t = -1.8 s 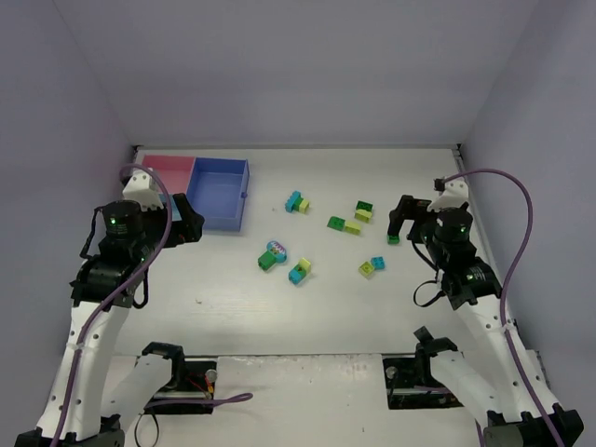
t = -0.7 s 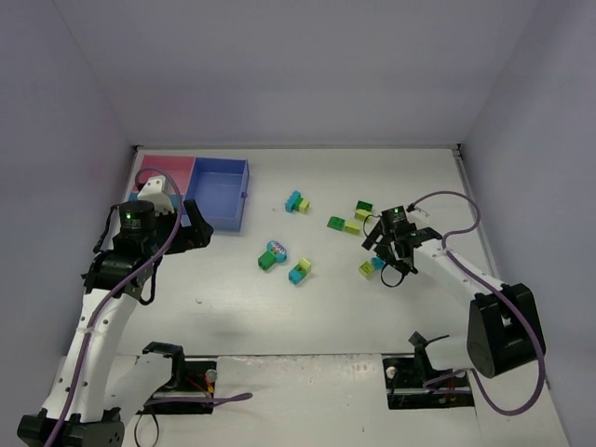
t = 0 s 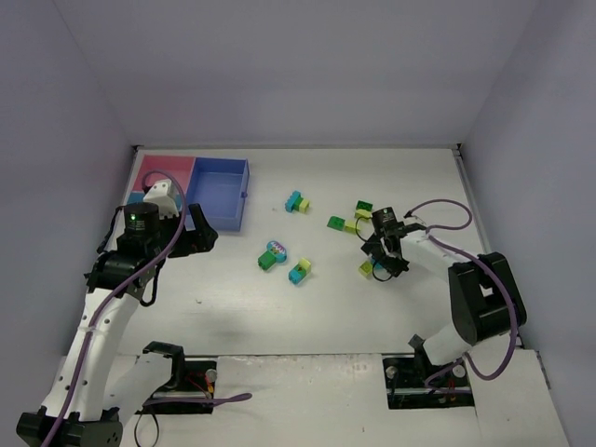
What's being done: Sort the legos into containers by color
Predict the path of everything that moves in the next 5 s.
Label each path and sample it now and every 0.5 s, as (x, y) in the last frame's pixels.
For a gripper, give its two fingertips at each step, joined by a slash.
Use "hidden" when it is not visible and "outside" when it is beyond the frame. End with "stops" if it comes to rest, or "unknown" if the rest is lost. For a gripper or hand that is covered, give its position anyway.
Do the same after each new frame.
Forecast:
small teal square brick: (377, 264) (373, 255) (366, 228) (331, 214) (316, 205) hidden hidden hidden hidden hidden (168, 174)
robot's left gripper: (186, 238)/(216, 234) (188, 241)/(218, 237) (195, 239)/(224, 235) (262, 230)/(287, 229) (294, 210)/(316, 212) (303, 206)/(315, 207) (306, 202)/(309, 202) (247, 194)/(251, 193) (160, 166)/(164, 165) (161, 169)/(177, 165) (210, 164)/(230, 164)
robot's right gripper: (370, 256)/(386, 269) (374, 258)/(381, 264) (364, 222)/(371, 226) (324, 202)/(331, 206) (309, 198)/(314, 204) (305, 197)/(309, 203) (302, 193)/(310, 204) (341, 183)/(361, 200) (349, 204)/(373, 214) (354, 221)/(380, 230) (364, 223)/(388, 232)

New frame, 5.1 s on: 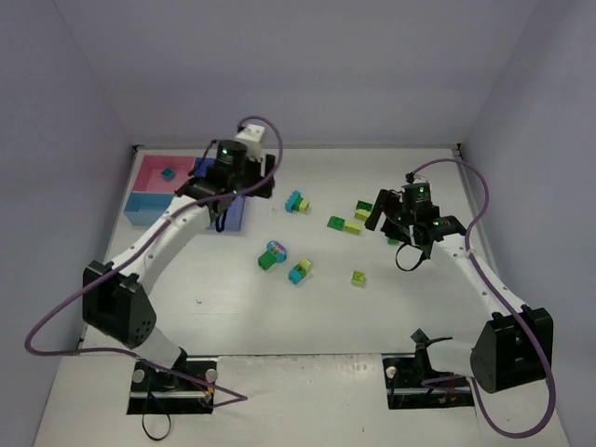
small lime square brick: (358, 277) (358, 277) hidden hidden hidden (164, 205) (167, 208) (169, 209) hidden hidden hidden
small green square brick: (393, 237) (393, 237) (393, 237) (393, 237) (393, 237) (393, 237) (393, 237) (393, 237) (393, 237) hidden (307, 237)
robot's left gripper: (251, 178)/(271, 183) (324, 247)/(343, 254) (353, 271)/(372, 277) (348, 273)/(354, 275) (207, 171)/(213, 170) (162, 202)/(169, 200) (158, 200)/(177, 195) (172, 191)/(192, 183) (202, 210)/(222, 205) (226, 214)/(245, 210) (273, 211)/(289, 207)
robot's right gripper: (366, 224)/(390, 233) (390, 236)/(413, 253) (408, 240)/(429, 261) (406, 242)/(428, 263) (403, 241)/(425, 260) (400, 240)/(423, 259) (394, 241)/(418, 257) (383, 234)/(404, 241) (386, 235)/(396, 237) (359, 229)/(366, 228) (305, 238)/(310, 233)

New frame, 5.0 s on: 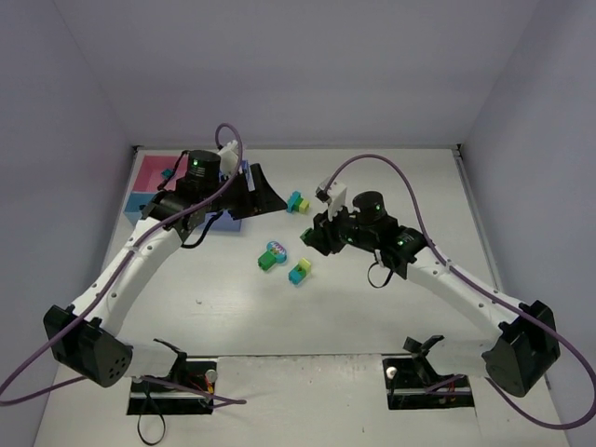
small green square brick: (307, 237) (300, 234) (296, 234) (292, 232) (236, 196) (216, 196) (212, 199) (212, 199) (212, 199) (212, 199) hidden
robot's left gripper: (270, 211)/(286, 207) (289, 230)/(304, 229) (296, 237)/(307, 235) (303, 235)/(305, 235) (235, 190)/(239, 189) (212, 193)/(225, 191) (265, 187)/(277, 192) (317, 210)/(323, 220) (335, 216)/(339, 227) (339, 223)/(341, 228) (286, 190)/(291, 194)
robot's right gripper: (306, 238)/(311, 233) (298, 236)/(302, 230) (296, 238)/(300, 232) (291, 242)/(301, 226) (309, 227)/(330, 210) (329, 232)/(353, 219) (345, 234)/(371, 227) (361, 241)/(388, 241) (360, 244)/(385, 244) stops

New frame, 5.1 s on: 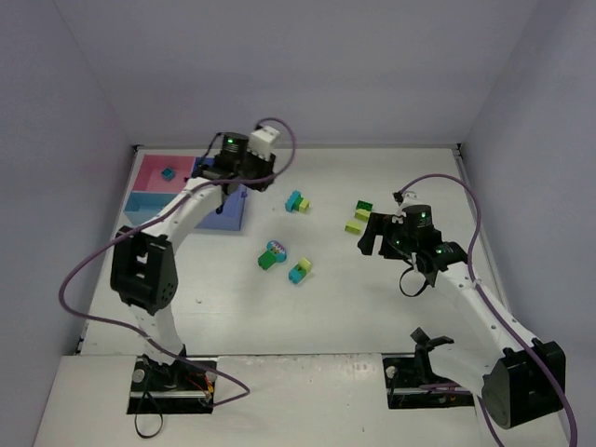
green rectangular brick: hidden (217, 196) (228, 214) (228, 214) (228, 214) hidden hidden hidden hidden hidden (228, 214)
lime rectangular brick: (353, 227) (353, 227) (353, 227) (353, 227) (353, 229) hidden (300, 217) (292, 229) (292, 230) (258, 222) (177, 205)
robot's left gripper: (267, 177)/(273, 180) (215, 186)/(229, 188) (211, 180)/(229, 180) (207, 203)/(228, 202) (209, 222)/(230, 220) (218, 224)/(237, 221) (256, 213)/(271, 210) (283, 227)/(297, 222) (298, 235)/(305, 233) (283, 231)/(289, 230) (176, 204)/(182, 199)
robot's right gripper: (359, 244)/(384, 246) (357, 242)/(381, 246) (350, 223)/(375, 228) (342, 220)/(365, 226) (347, 229)/(361, 234) (336, 233)/(348, 234) (295, 226)/(302, 216) (289, 237)/(294, 225) (288, 239)/(293, 227) (287, 245)/(301, 218) (314, 223)/(341, 210)

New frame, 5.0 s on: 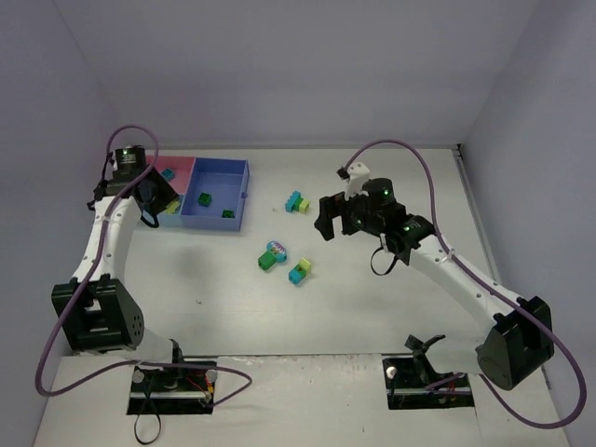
lime rectangular brick: (172, 204) (164, 201) (162, 210) hidden hidden hidden hidden hidden hidden hidden hidden
lime rectangular brick: hidden (363, 215) (363, 215) (363, 215) hidden hidden hidden (299, 229) (292, 232) (248, 214) (167, 200)
robot's left gripper: (172, 204)/(178, 199) (157, 202)/(161, 196) (154, 204)/(163, 188) (179, 201)/(193, 187) (194, 230)/(211, 219) (209, 232)/(226, 223) (261, 219)/(277, 214) (296, 233)/(310, 229) (306, 237)/(311, 235) (237, 207)/(243, 204) (162, 199)/(166, 194)
robot's right gripper: (316, 223)/(343, 211) (333, 218)/(362, 212) (346, 211)/(376, 210) (348, 197)/(376, 207) (349, 213)/(372, 221) (354, 222)/(367, 224) (300, 223)/(309, 214) (291, 242)/(296, 230) (293, 242)/(299, 227) (309, 221)/(332, 199) (329, 210)/(358, 199)

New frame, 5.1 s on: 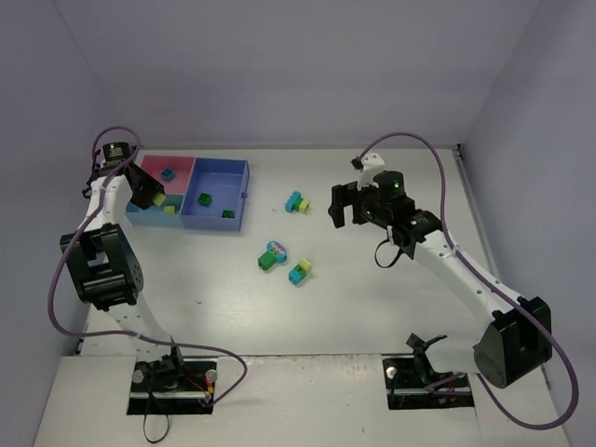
lime rectangular brick: (158, 198) (156, 206) (146, 208) hidden hidden hidden (145, 210) (145, 210) (145, 210) hidden hidden
dark green rectangular brick: hidden hidden (364, 207) (364, 207) hidden hidden (285, 232) (283, 234) (283, 236) (227, 188) (217, 194)
robot's left gripper: (160, 199)/(164, 194) (154, 206)/(164, 191) (156, 194)/(167, 178) (195, 212)/(210, 201) (203, 230)/(220, 220) (232, 220)/(247, 212) (272, 230)/(285, 224) (291, 239)/(299, 236) (291, 237)/(293, 236) (229, 186)/(233, 185) (210, 181)/(228, 179)
robot's right gripper: (330, 210)/(359, 200) (335, 208)/(365, 202) (350, 196)/(379, 202) (350, 203)/(375, 211) (358, 204)/(369, 208) (310, 222)/(320, 215) (281, 239)/(286, 227) (276, 244)/(280, 231) (281, 245)/(293, 220) (299, 238)/(322, 220) (295, 253)/(315, 243)

